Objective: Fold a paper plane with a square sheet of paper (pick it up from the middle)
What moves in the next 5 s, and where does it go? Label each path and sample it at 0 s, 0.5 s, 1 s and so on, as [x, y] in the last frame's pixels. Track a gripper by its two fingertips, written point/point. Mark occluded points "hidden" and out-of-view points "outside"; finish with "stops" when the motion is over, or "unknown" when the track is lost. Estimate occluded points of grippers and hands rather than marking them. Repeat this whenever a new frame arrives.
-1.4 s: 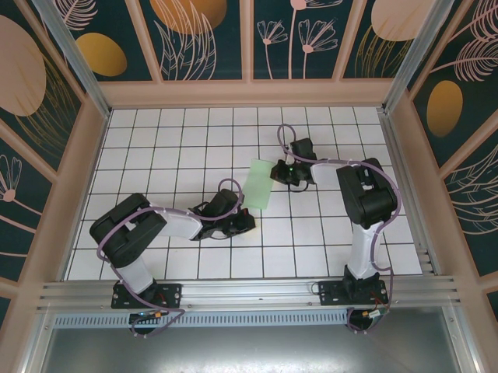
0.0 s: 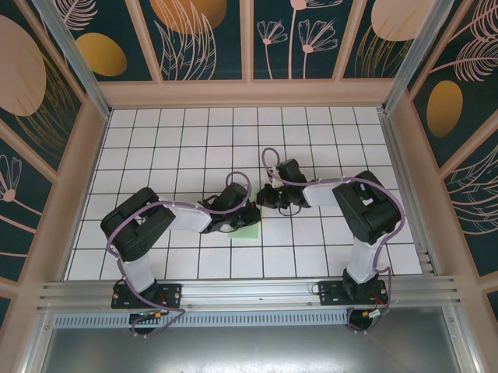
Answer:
robot's left gripper: [260, 217]/[260, 217] [262, 222]/[263, 222] [264, 233]/[264, 233] [261, 231]/[262, 231] [251, 227]/[251, 227] [254, 226]/[254, 226] [250, 222]/[257, 220] [224, 213]/[240, 206] [228, 227]/[243, 218] [232, 232]/[246, 224] [233, 233]/[247, 225]
robot's right gripper: [257, 202]/[257, 202] [256, 202]/[257, 202] [257, 202]/[257, 202] [257, 203]/[258, 203] [258, 203]/[258, 203] [259, 193]/[260, 193] [266, 180]/[267, 180] [257, 205]/[261, 206] [256, 207]/[261, 209] stops

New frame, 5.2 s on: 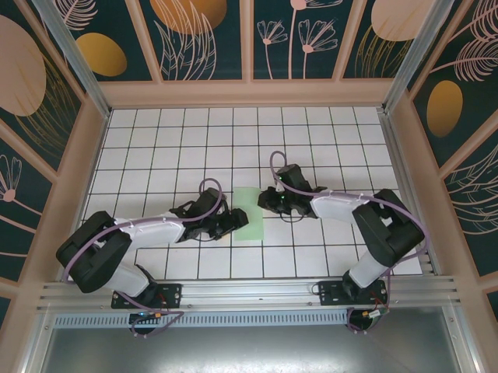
robot's left gripper: [231, 230]/[246, 222] [228, 223]/[242, 215] [230, 229]/[244, 221] [233, 232]/[247, 225] [229, 228]/[244, 221] [218, 207]/[230, 200] [232, 192]/[243, 188] [235, 191]/[246, 187] [238, 191]/[246, 189] [238, 203]/[245, 200] [241, 215]/[247, 212]
robot's right gripper: [259, 203]/[262, 204] [256, 216]/[257, 217] [258, 219]/[259, 219] [259, 218]/[261, 220] [259, 216]/[262, 218] [253, 191]/[259, 193] [260, 191]/[263, 192] [262, 197]/[264, 198] [259, 198]/[261, 199] stops

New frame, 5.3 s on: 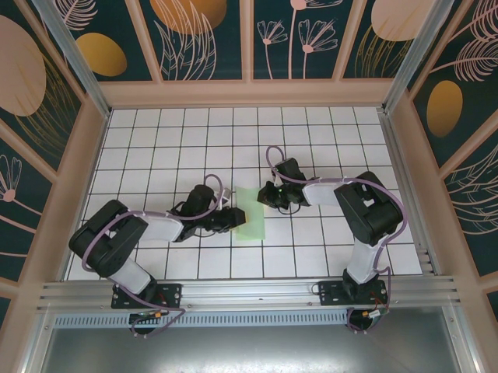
robot's left gripper: [243, 222]/[248, 220] [242, 223]/[244, 222] [240, 225]/[245, 222] [245, 225]/[249, 222] [250, 218]/[256, 214] [250, 217]/[254, 214] [249, 217]/[252, 214] [250, 217]/[252, 215] [250, 218]/[252, 216] [251, 215]/[254, 213] [254, 216]/[256, 214]
robot's right gripper: [259, 200]/[261, 201] [254, 198]/[256, 198] [256, 209]/[257, 209] [255, 208]/[256, 209] [254, 208]/[257, 209] [259, 196]/[265, 199] [256, 209]/[261, 211] [256, 210]/[259, 211] [257, 211]/[258, 211] [260, 213]/[260, 213] [262, 214]/[262, 214]

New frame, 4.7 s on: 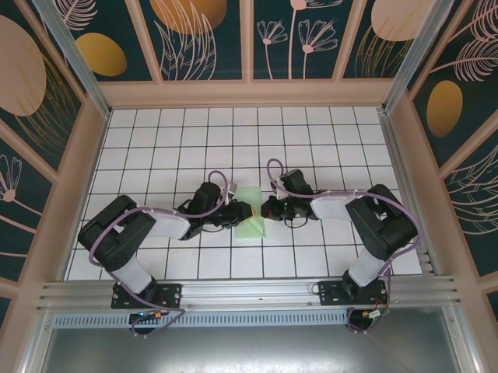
robot's left gripper: [252, 215]/[255, 213] [254, 218]/[256, 216] [254, 219]/[256, 218] [255, 216]/[257, 215] [256, 217]/[258, 215] [255, 220]/[258, 218] [255, 220]/[257, 218] [249, 226]/[251, 225] [246, 229]/[246, 229] [237, 228]/[237, 228] [232, 227]/[232, 227]

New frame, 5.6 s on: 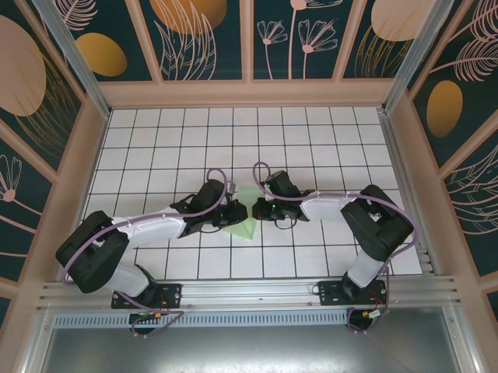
robot's left gripper: [245, 215]/[247, 214] [249, 219]/[250, 219] [249, 221]/[251, 221] [251, 221]/[252, 221] [250, 223]/[252, 222] [250, 224]/[251, 223] [249, 224]/[250, 224] [249, 224]/[250, 224] [249, 224]/[250, 224] [249, 218]/[251, 217] [244, 218]/[246, 218]

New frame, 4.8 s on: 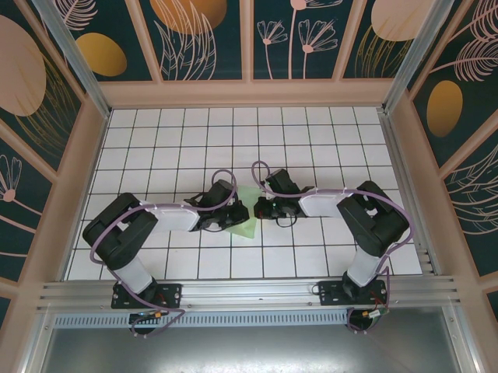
robot's left gripper: [246, 217]/[248, 216] [242, 217]/[244, 216] [238, 213]/[241, 212] [234, 204]/[237, 203] [224, 193]/[228, 192] [230, 200]/[231, 200] [236, 207]/[236, 207] stops
robot's right gripper: [256, 213]/[257, 213] [256, 213]/[257, 213] [256, 213]/[256, 213] [255, 212]/[256, 212] [255, 212]/[256, 212] [254, 209]/[255, 209] [254, 208]/[255, 208] [257, 204]/[260, 204] [244, 211]/[245, 211] [242, 216]/[243, 216] [242, 219]/[243, 219]

